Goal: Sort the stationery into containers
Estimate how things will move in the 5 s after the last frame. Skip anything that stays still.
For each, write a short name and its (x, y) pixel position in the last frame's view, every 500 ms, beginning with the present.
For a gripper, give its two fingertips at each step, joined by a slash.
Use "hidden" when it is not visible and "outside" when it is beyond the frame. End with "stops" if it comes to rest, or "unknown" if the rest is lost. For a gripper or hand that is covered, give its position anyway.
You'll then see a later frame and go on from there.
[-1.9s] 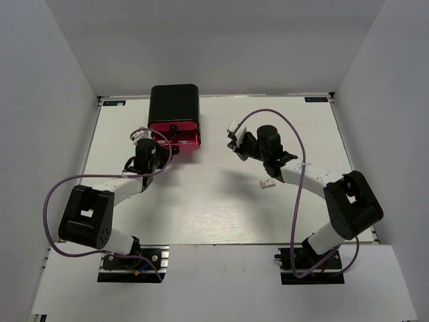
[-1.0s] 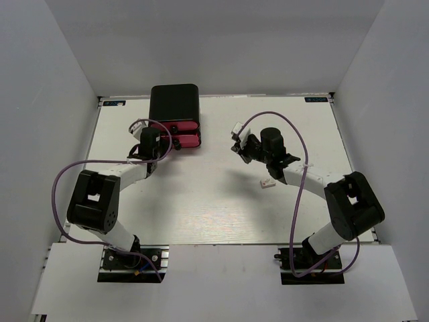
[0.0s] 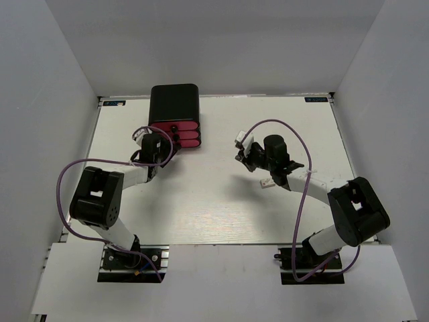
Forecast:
small white eraser: (267, 183) (267, 183) (267, 183) (267, 183) (267, 183) (267, 183) (267, 183) (267, 183) (267, 183) (260, 177) (204, 148)
pink bottom drawer: (178, 139) (178, 139) (178, 139) (178, 137) (178, 141) (177, 146) stops
robot's left gripper: (170, 155)/(177, 146) (173, 153)/(180, 145) (173, 148)/(177, 143) (174, 145)/(178, 141) (174, 148)/(177, 144) (172, 157)/(176, 152) (168, 158)/(177, 149) (159, 171)/(172, 163) (154, 182)/(169, 173) (152, 183)/(167, 174) (151, 183)/(166, 174)
robot's right gripper: (236, 157)/(236, 157) (237, 158)/(237, 158) (238, 159)/(238, 159) (239, 158)/(239, 158) (239, 158)/(239, 158) (239, 161)/(239, 160) (235, 181)/(236, 167) (256, 181)/(253, 169) (269, 189)/(264, 177) (264, 183)/(262, 178) (205, 152)/(204, 146)

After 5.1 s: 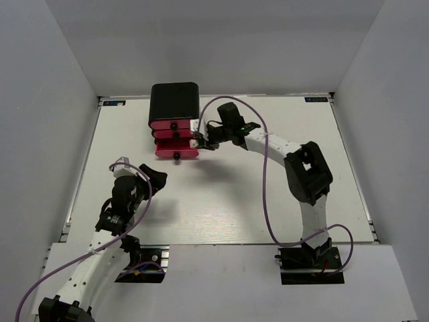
small white eraser: (196, 144) (184, 141) (182, 147) (182, 148) (182, 148) (182, 148) (183, 145) (183, 144) hidden hidden hidden
pink bottom drawer: (177, 148) (177, 148) (177, 148) (177, 148) (177, 148) (177, 147) (178, 144) (178, 142) (178, 138) stops
robot's left gripper: (150, 183)/(165, 174) (150, 184)/(165, 174) (150, 185)/(165, 174) (151, 181)/(167, 172) (168, 177)/(173, 173) (175, 166)/(182, 158) (179, 157)/(183, 151) (178, 153)/(182, 148) (178, 147)/(181, 142) (177, 147)/(182, 139) (171, 171)/(182, 160)
robot's right gripper: (197, 147)/(196, 141) (183, 144)/(184, 138) (182, 149)/(183, 138) (200, 145)/(206, 128) (234, 169)/(234, 169) (239, 168)/(240, 166) (242, 167)/(243, 165) (243, 167)/(244, 165) (244, 166)/(245, 164) (244, 168)/(246, 165) (241, 177)/(249, 163)

